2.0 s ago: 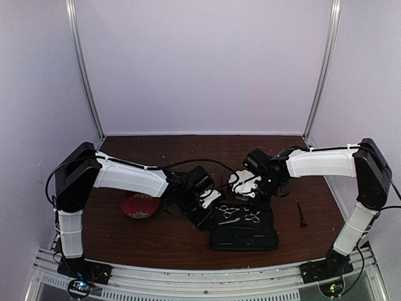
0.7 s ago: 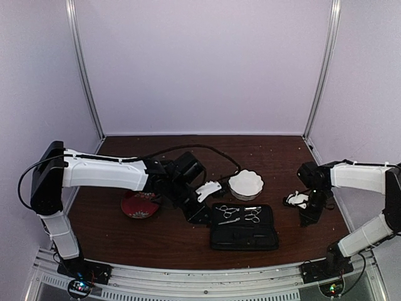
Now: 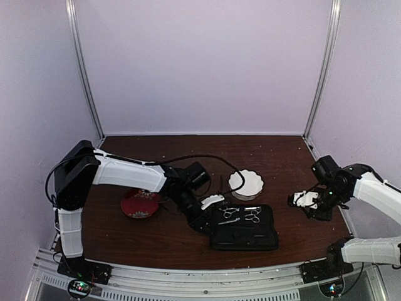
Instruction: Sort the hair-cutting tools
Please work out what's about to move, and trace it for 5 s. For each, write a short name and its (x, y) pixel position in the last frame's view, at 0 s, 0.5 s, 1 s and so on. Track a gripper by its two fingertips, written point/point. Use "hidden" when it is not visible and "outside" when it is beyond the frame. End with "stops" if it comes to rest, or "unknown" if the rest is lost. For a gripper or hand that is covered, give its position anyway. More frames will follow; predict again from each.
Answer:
black hair clip: (305, 211) (298, 229) (285, 240) (275, 242) (270, 243) (264, 245) (256, 247) (249, 248) (242, 248) (241, 246) (241, 245)
left gripper: (212, 236)/(216, 233) (212, 238)/(216, 236) (212, 239)/(216, 236) (212, 239)/(216, 236) (212, 239)/(216, 236) (212, 239)/(216, 236) (212, 239)/(216, 236) (212, 239)/(216, 236) (212, 239)/(216, 236) (213, 203)/(218, 201) (216, 195)/(222, 194)
right gripper: (308, 218)/(311, 219) (307, 234)/(311, 235) (301, 240)/(304, 242) (292, 242)/(296, 244) (287, 243)/(291, 245) (281, 245)/(285, 247) (272, 248)/(275, 250) (265, 249)/(269, 251) (261, 247)/(266, 249) (267, 222)/(281, 227) (267, 201)/(289, 209)

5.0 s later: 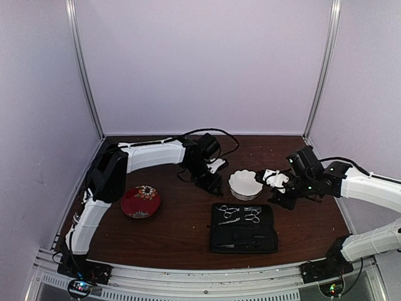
black hair clip: (221, 186) (221, 186) (217, 188) (212, 206) (217, 241) (217, 239) (217, 239) (216, 240) (218, 239) (226, 239) (237, 238)
left gripper: (216, 195)/(222, 194) (217, 194)/(222, 193) (212, 196)/(216, 194) (200, 213)/(204, 211) (201, 243)/(204, 241) (201, 241)/(205, 239) (201, 242)/(204, 240) (199, 243)/(203, 241) (201, 242)/(205, 241) (210, 241)/(214, 240) (221, 240)/(225, 239)
right gripper: (268, 201)/(289, 209) (266, 200)/(289, 209) (268, 198)/(290, 207) (273, 204)/(294, 211) (274, 241)/(290, 243) (273, 253)/(284, 255) (273, 255)/(284, 258) (273, 256)/(284, 259) stops

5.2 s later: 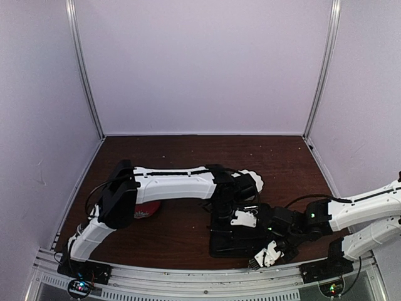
black zip case: (242, 231) (240, 228) (238, 222) (237, 221) (237, 221) (237, 221) (237, 221) (237, 221) (226, 221) (224, 230) (225, 240)
black hair clip: (239, 249) (239, 246) (240, 239) (241, 238) (241, 238) (241, 238) (241, 238) (241, 238) (223, 240) (228, 249) (236, 255)
black hair clip: (241, 238) (238, 236) (244, 229) (246, 228) (246, 228) (246, 228) (246, 228) (246, 228) (233, 229) (233, 236) (236, 244)
silver scissors: (236, 210) (233, 208) (228, 206) (227, 206) (227, 206) (227, 206) (227, 206) (227, 206) (216, 205) (212, 216) (206, 232)
silver scissors: (242, 218) (240, 216) (237, 213) (237, 212) (237, 212) (237, 212) (237, 212) (237, 212) (224, 213) (220, 222) (218, 233)
left gripper: (225, 240)/(229, 238) (220, 240)/(224, 238) (204, 215)/(210, 213) (208, 203)/(213, 201) (209, 203)/(215, 200) (208, 205)/(215, 202) (207, 205)/(213, 203) (207, 205)/(212, 203) (188, 206)/(197, 202) (182, 224)/(192, 219) (185, 233)/(194, 227)
right gripper: (273, 256)/(284, 262) (273, 254)/(284, 258) (274, 235)/(288, 240) (274, 234)/(288, 239) (271, 233)/(284, 239) (269, 233)/(282, 239) (268, 232)/(282, 237) (268, 231)/(281, 237) (263, 217)/(286, 223) (259, 210)/(285, 216) (253, 216)/(278, 218)

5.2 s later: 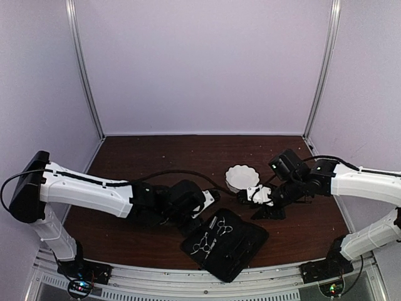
black zip case: (225, 245) (225, 245) (225, 245) (217, 241) (210, 231) (206, 227) (205, 228) (205, 228) (210, 225) (217, 235) (217, 250)
black hair clip: (240, 258) (240, 258) (240, 258) (224, 258) (205, 250) (197, 245) (195, 245) (195, 245) (201, 242) (209, 239) hidden
black hair clip: (237, 247) (237, 247) (237, 247) (229, 246) (218, 239) (213, 236) (212, 236) (211, 236) (216, 233) (224, 230) hidden
silver scissors: (204, 238) (204, 238) (204, 238) (199, 229) (203, 215) (204, 211) (204, 211) (204, 211) (207, 209) (212, 210) hidden
silver scissors: (217, 237) (217, 237) (217, 237) (211, 232) (208, 223) (206, 219) (206, 219) (206, 219) (211, 216) (219, 215) hidden
left gripper: (185, 237)/(194, 230) (179, 248)/(187, 243) (179, 245)/(186, 241) (175, 238)/(183, 233) (174, 225)/(181, 221) (173, 221)/(180, 218) (172, 221)/(179, 218) (172, 221)/(179, 218) (169, 217)/(180, 208) (163, 214)/(179, 198) (166, 230)/(179, 223)
right gripper: (251, 219)/(276, 219) (250, 219)/(276, 220) (250, 219)/(276, 220) (249, 205)/(273, 205) (242, 196)/(254, 195) (236, 200)/(242, 198) (235, 202)/(240, 200) (235, 203)/(240, 201) (239, 203)/(245, 201) (244, 227)/(252, 224) (242, 255)/(251, 253)

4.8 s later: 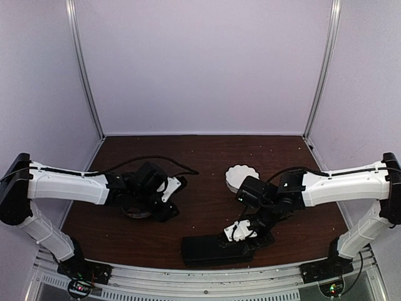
black zip case: (217, 250) (217, 250) (217, 250) (217, 250) (218, 250) (219, 250) (221, 250) (221, 250) (221, 250) (221, 245) (220, 235)
left gripper: (164, 221)/(179, 213) (168, 240)/(180, 236) (166, 246)/(175, 243) (168, 261)/(175, 257) (176, 257)/(180, 254) (178, 254)/(183, 252) (180, 253)/(185, 251) (179, 251)/(184, 249) (180, 253)/(185, 250) (181, 252)/(186, 250) (178, 245)/(183, 242)
right gripper: (242, 252)/(251, 250) (241, 258)/(250, 256) (241, 258)/(250, 256) (239, 260)/(248, 258) (239, 261)/(247, 260) (239, 263)/(247, 262) (239, 263)/(248, 261) (240, 263)/(249, 262) (236, 269)/(244, 271) (238, 265)/(246, 266) (235, 247)/(245, 246)

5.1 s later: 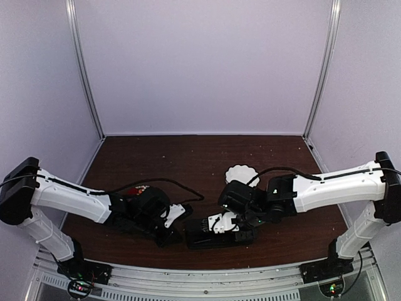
left gripper: (177, 243)/(182, 240) (176, 239)/(182, 236) (177, 237)/(182, 233) (179, 238)/(184, 234) (182, 238)/(187, 235) (184, 237)/(188, 234) (185, 234)/(190, 231) (187, 233)/(191, 230) (189, 232)/(193, 229) (180, 228)/(184, 224) (181, 224)/(187, 220)
right gripper: (234, 242)/(244, 241) (234, 242)/(244, 241) (234, 242)/(244, 241) (235, 242)/(245, 240) (235, 242)/(245, 240) (236, 241)/(246, 240) (236, 241)/(246, 240) (238, 241)/(248, 239) (240, 240)/(250, 239) (242, 243)/(252, 242) (242, 248)/(253, 246)

